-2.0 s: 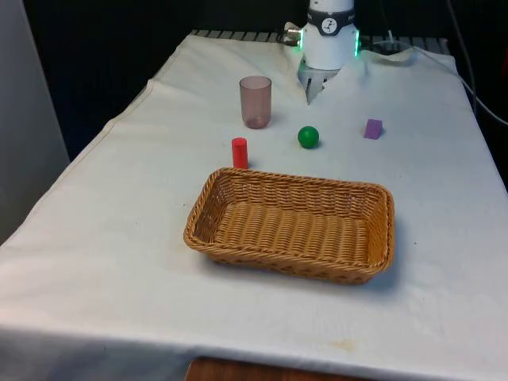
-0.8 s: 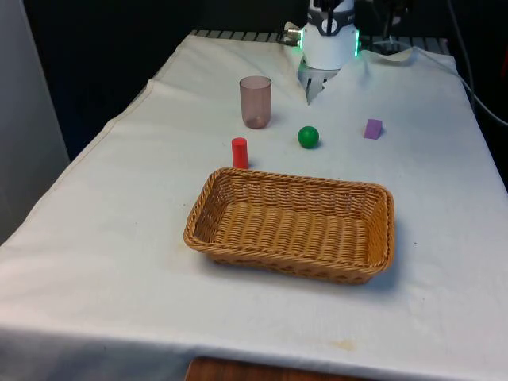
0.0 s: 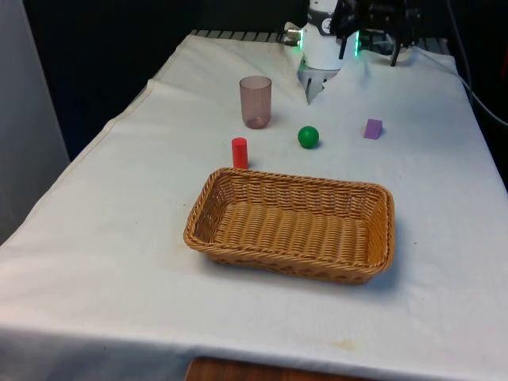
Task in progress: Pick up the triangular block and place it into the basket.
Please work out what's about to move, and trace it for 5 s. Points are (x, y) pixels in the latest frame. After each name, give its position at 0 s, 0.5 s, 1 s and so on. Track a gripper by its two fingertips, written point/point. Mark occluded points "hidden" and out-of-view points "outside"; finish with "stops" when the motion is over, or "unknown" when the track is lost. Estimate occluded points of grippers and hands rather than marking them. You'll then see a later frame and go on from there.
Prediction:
purple triangular block: (373, 129) (373, 129) (373, 129) (373, 129) (373, 129) (373, 129) (373, 129) (373, 129) (375, 129) (376, 110) (377, 97)
black two-finger gripper: (341, 58)/(393, 65) (344, 75)/(393, 83) (345, 86)/(393, 96) (350, 99)/(396, 110) (354, 109)/(399, 119) (355, 116)/(400, 126) (357, 120)/(395, 128) (363, 125)/(387, 129) (367, 125)/(384, 129) (368, 107)/(385, 112) (369, 94)/(388, 99)

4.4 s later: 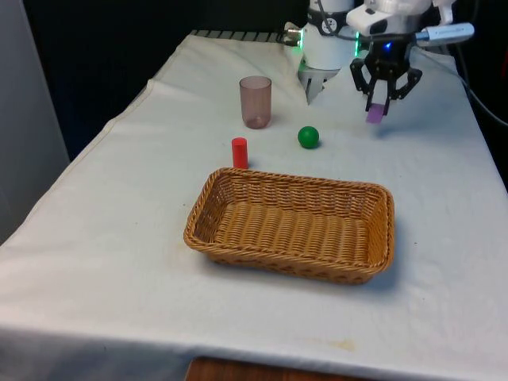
purple triangular block: (375, 113) (377, 100) (379, 87) (379, 79) (374, 72) (362, 71) (339, 93) (316, 115) (298, 140) (289, 168) (281, 196)
black two-finger gripper: (367, 110)/(385, 114) (369, 97)/(387, 101) (370, 84)/(390, 89) (369, 77)/(390, 82) (364, 69)/(386, 75) (352, 69)/(375, 75) (329, 90)/(352, 97) (306, 111)/(329, 119) (289, 135)/(314, 144) (280, 162)/(310, 173) (272, 190)/(307, 203)

